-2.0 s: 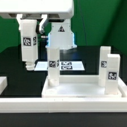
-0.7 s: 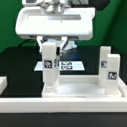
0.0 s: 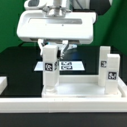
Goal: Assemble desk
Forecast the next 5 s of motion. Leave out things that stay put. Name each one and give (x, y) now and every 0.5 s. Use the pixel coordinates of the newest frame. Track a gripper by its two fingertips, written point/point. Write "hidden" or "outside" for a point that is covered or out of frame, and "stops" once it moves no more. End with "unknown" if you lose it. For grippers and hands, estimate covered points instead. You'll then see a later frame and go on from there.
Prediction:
white desk leg: (51, 69) (51, 69) (51, 72) (50, 72) (50, 72) (51, 72) (51, 72) (51, 72) (52, 72) (53, 73) (55, 73)
white desk top with attached legs: (82, 87) (82, 87) (81, 87) (80, 87) (80, 87) (80, 87) (80, 87) (80, 87) (81, 87) (83, 87) (85, 87)
gripper: (46, 56)/(57, 57) (47, 57)/(58, 58) (47, 61)/(58, 61) (46, 61)/(57, 62) (40, 61)/(63, 63) (40, 61)/(64, 63) (40, 56)/(65, 56) (36, 60)/(61, 60) (43, 61)/(54, 61) (47, 61)/(53, 63) (51, 61)/(50, 63)

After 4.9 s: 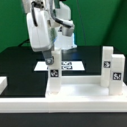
gripper: (51, 61)/(50, 63) (50, 61)/(59, 65) (46, 62)/(67, 64) (49, 63)/(69, 64) (53, 63)/(62, 65) (60, 64)/(59, 67) (57, 64)/(67, 68) (49, 65)/(69, 66) (48, 63)/(67, 63) (51, 63)/(58, 65) (56, 63)/(56, 66)

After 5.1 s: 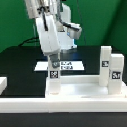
gripper: (56, 63)/(56, 66) (50, 62)/(62, 65) (42, 64)/(66, 62) (46, 64)/(60, 63) (55, 62)/(60, 64) (58, 64)/(58, 66) (51, 61)/(64, 63) (45, 63)/(68, 62) (50, 63)/(61, 63) (57, 61)/(58, 64) (59, 63)/(58, 65)

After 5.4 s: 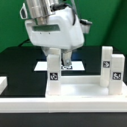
white desk leg: (54, 75) (54, 75) (53, 75) (51, 74) (52, 75) (51, 74) (52, 75) (52, 75) (53, 75) (54, 75) (54, 75)
white desk top with attached legs: (84, 87) (84, 87) (84, 87) (84, 87) (83, 87) (83, 86) (82, 86) (82, 87) (83, 87) (84, 87) (85, 88)
gripper: (53, 61)/(65, 65) (41, 63)/(65, 62) (44, 64)/(58, 63) (46, 62)/(52, 64) (50, 62)/(50, 65) (52, 61)/(49, 65) (46, 61)/(55, 66) (45, 64)/(68, 64) (51, 64)/(61, 65) (56, 64)/(61, 66) (62, 65)/(59, 68)

